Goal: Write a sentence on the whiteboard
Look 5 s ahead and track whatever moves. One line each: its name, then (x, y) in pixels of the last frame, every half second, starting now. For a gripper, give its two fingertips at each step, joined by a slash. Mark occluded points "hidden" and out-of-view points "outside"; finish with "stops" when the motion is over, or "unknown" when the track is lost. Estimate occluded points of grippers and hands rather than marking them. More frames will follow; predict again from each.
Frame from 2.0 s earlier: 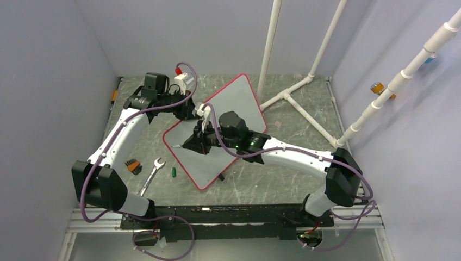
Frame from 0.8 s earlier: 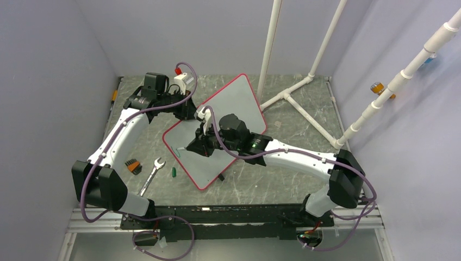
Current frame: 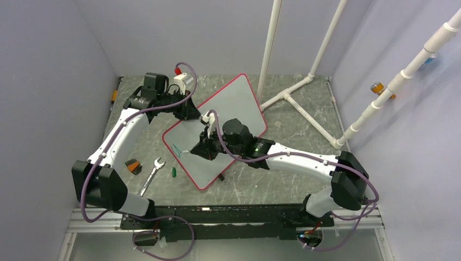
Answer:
white marker pen with green ink: (192, 151) (191, 148) (188, 136) (196, 135) (199, 139) (196, 140) stops
robot's right gripper: (192, 150)/(193, 149) (193, 149)/(194, 148) (188, 135)/(189, 134) (196, 134)/(197, 133) (199, 138)/(200, 137) (197, 139)/(198, 138) (195, 139)/(196, 138) (195, 143)/(196, 142) (197, 143)/(198, 142) (197, 137)/(198, 136) (197, 138)/(198, 137)

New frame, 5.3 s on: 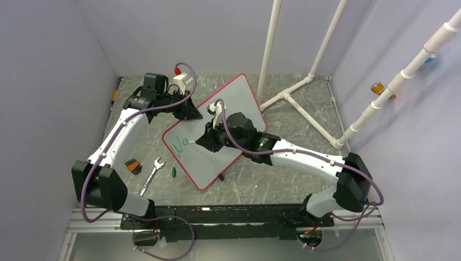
white marker pen with green ink: (197, 142) (201, 142) (201, 140) (199, 134) (200, 139) (201, 141) (200, 137) (200, 132) (203, 129) (205, 131) (206, 134)
robot's right gripper: (198, 141)/(199, 140) (201, 141)/(202, 140) (202, 139)/(203, 138) (198, 131)/(199, 130) (200, 138)/(202, 137) (201, 140)/(202, 139) (200, 135)/(201, 134) (200, 131)/(202, 130) (204, 126)/(205, 125) (205, 128)/(206, 128) (204, 131)/(205, 130)

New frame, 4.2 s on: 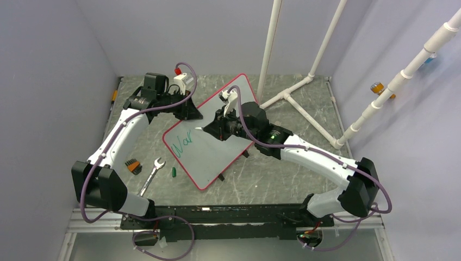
white marker pen with green ink: (205, 129) (205, 132) (206, 136) (206, 135) (206, 128) (207, 130) (208, 133) (208, 129) (210, 128) (212, 130) (217, 130)
robot's right gripper: (205, 128)/(206, 127) (204, 130)/(205, 129) (206, 134)/(207, 133) (207, 135)/(208, 134) (206, 126)/(208, 126) (208, 129)/(209, 128) (210, 133)/(211, 133) (208, 126)/(209, 126) (210, 126)/(212, 125) (212, 129)/(214, 129) (217, 129)/(218, 128)

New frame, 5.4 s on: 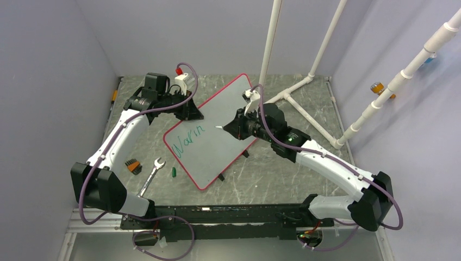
white marker pen with green ink: (225, 128) (230, 129) (224, 130) (218, 126) (214, 124) (215, 122) (218, 119) (219, 117) (218, 119) (218, 124) (219, 125)
robot's right gripper: (225, 127)/(227, 126) (230, 129)/(232, 128) (224, 129)/(225, 128) (218, 126)/(219, 125) (214, 124)/(215, 124) (216, 121)/(217, 120) (219, 117)/(221, 117) (219, 117)/(221, 117) (215, 113)/(217, 112) (217, 121)/(218, 120) (219, 126)/(220, 125)

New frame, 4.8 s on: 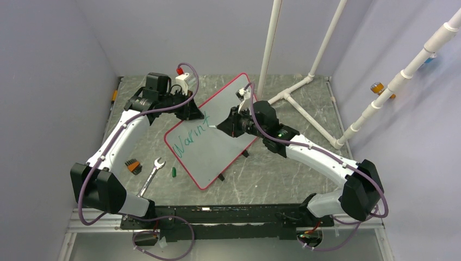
white marker pen with green ink: (218, 127) (220, 122) (221, 118) (222, 111) (223, 116) (224, 120) (226, 113) (228, 111) (232, 122) (244, 118) (246, 114)
robot's right gripper: (219, 126)/(220, 125) (221, 123)/(222, 122) (222, 118)/(223, 117) (222, 109)/(223, 109) (223, 114)/(224, 114) (224, 121)/(225, 120) (226, 111)/(228, 111) (229, 112)/(230, 112) (231, 122)/(233, 122) (245, 118)/(246, 117) (247, 113)/(248, 113)

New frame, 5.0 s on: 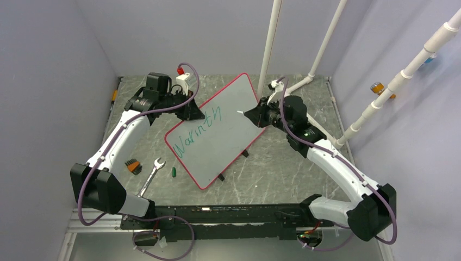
white marker pen with green ink: (246, 113) (240, 100) (239, 102) (239, 102) (238, 99) (236, 97) (237, 96) (239, 97) (243, 99) (241, 101) (242, 104)
robot's right gripper: (246, 113)/(247, 112) (240, 100)/(242, 99) (239, 101)/(240, 101) (239, 106)/(241, 106) (241, 108)/(243, 108) (237, 96)/(238, 96) (236, 96)/(238, 96) (240, 96)/(241, 96) (243, 99)/(244, 98) (241, 100)/(243, 100) (243, 106)/(244, 106)

